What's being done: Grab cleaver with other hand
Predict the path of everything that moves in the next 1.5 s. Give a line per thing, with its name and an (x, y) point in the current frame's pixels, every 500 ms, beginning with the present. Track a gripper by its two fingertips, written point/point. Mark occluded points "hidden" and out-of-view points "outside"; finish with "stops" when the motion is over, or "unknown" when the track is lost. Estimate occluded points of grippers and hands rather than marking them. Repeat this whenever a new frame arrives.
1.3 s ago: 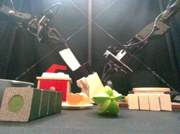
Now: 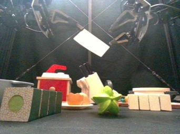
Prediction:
white toy cleaver: (89, 41) (94, 40) (96, 40) (97, 38)
left gripper: (78, 24)/(77, 27) (83, 22)/(81, 25) (84, 24)/(82, 27) (82, 24)/(80, 27)
right gripper: (109, 32)/(109, 44) (106, 40)/(111, 49) (105, 44)/(108, 47) (108, 39)/(110, 41)

